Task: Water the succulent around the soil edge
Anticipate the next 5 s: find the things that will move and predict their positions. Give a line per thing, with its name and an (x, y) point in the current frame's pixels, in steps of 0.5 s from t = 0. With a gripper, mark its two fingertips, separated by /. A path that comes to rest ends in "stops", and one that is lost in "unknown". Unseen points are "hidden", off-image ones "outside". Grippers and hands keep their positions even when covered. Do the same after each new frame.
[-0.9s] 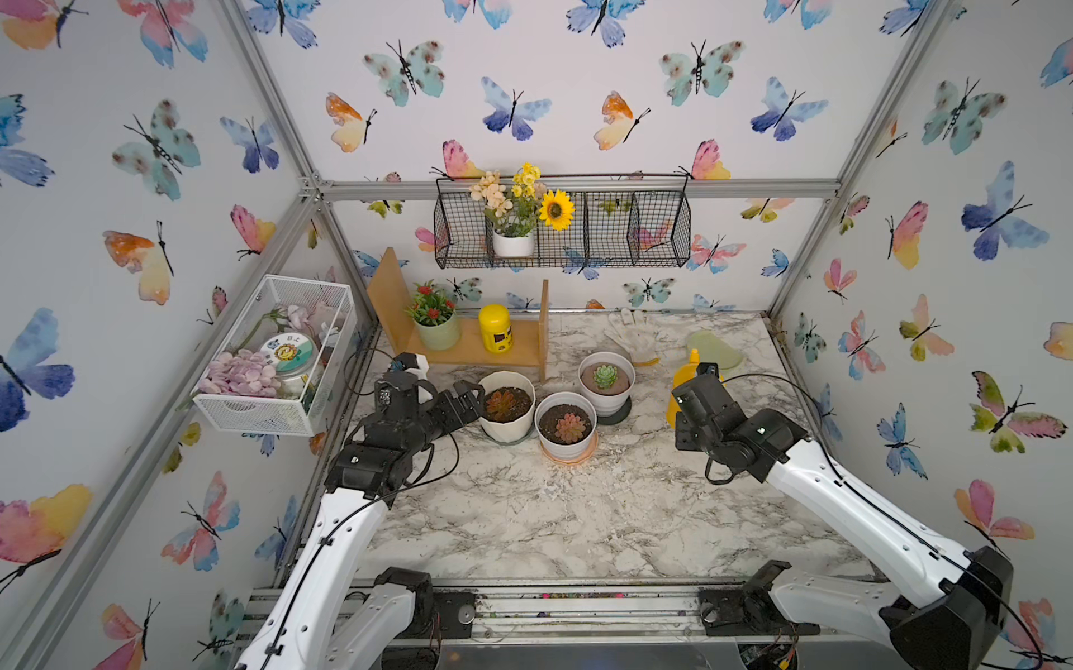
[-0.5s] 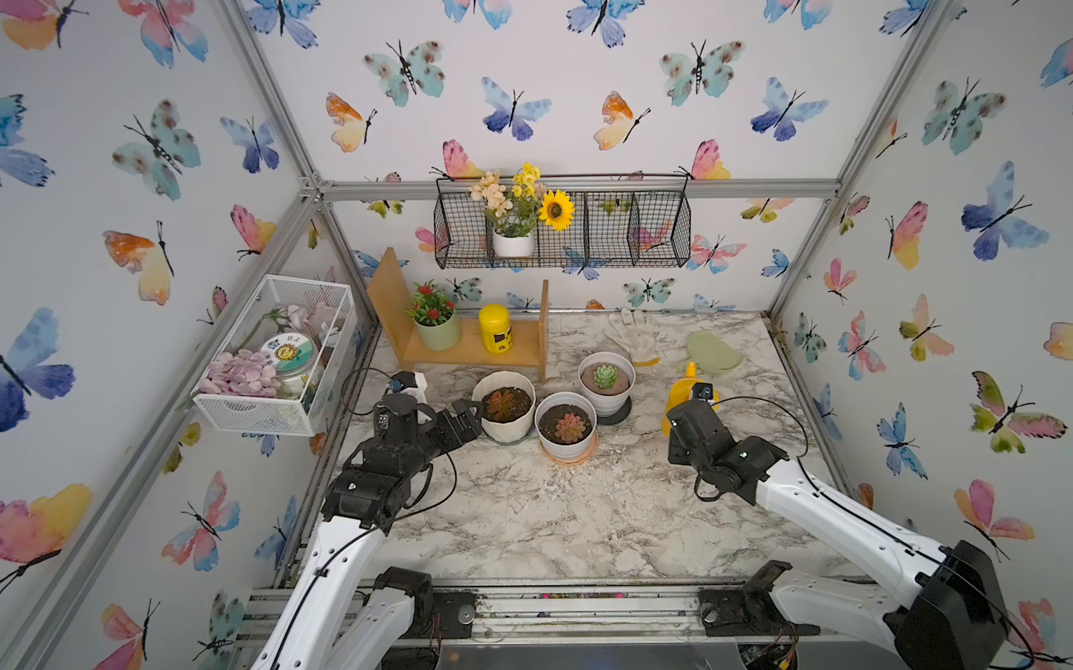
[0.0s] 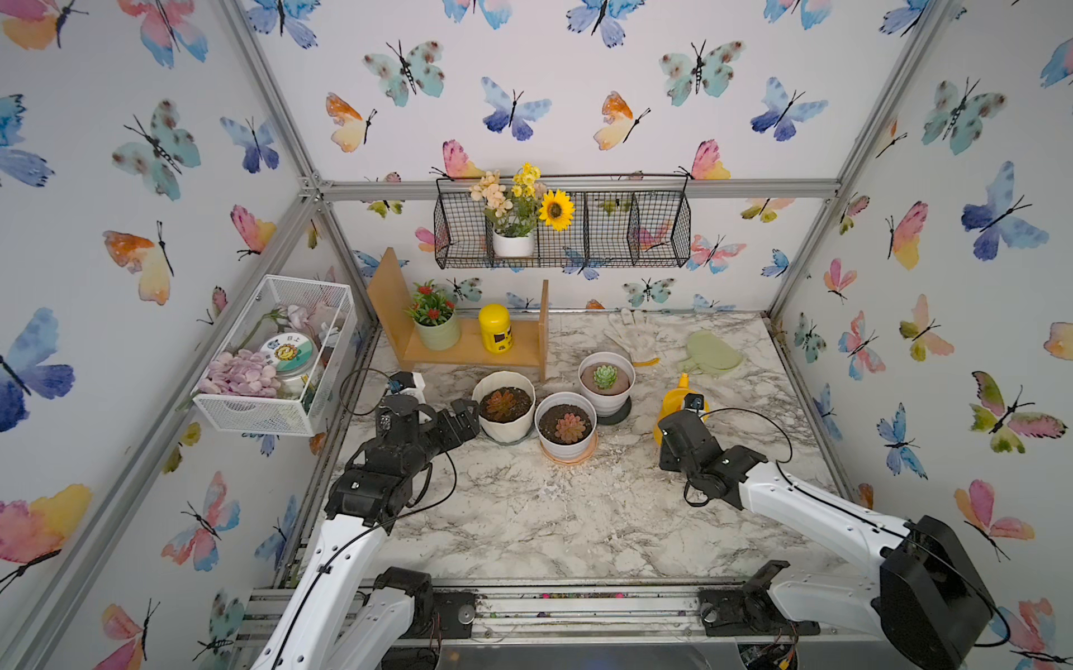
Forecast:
left gripper: (483, 407)/(474, 400) (481, 409)/(473, 402) (478, 417)/(466, 408) (455, 407)/(434, 410) (436, 393)/(392, 405) (424, 398)/(375, 417) (431, 406)/(383, 421) (441, 412)/(396, 422) stops
right gripper: (669, 439)/(679, 435) (666, 442)/(676, 439) (663, 442)/(680, 443) (678, 434)/(703, 439) (743, 392)/(784, 398) (750, 406)/(794, 419) (743, 408)/(786, 423) (738, 402)/(780, 417) (720, 395)/(765, 404) (711, 399)/(756, 404) (711, 399)/(756, 404)

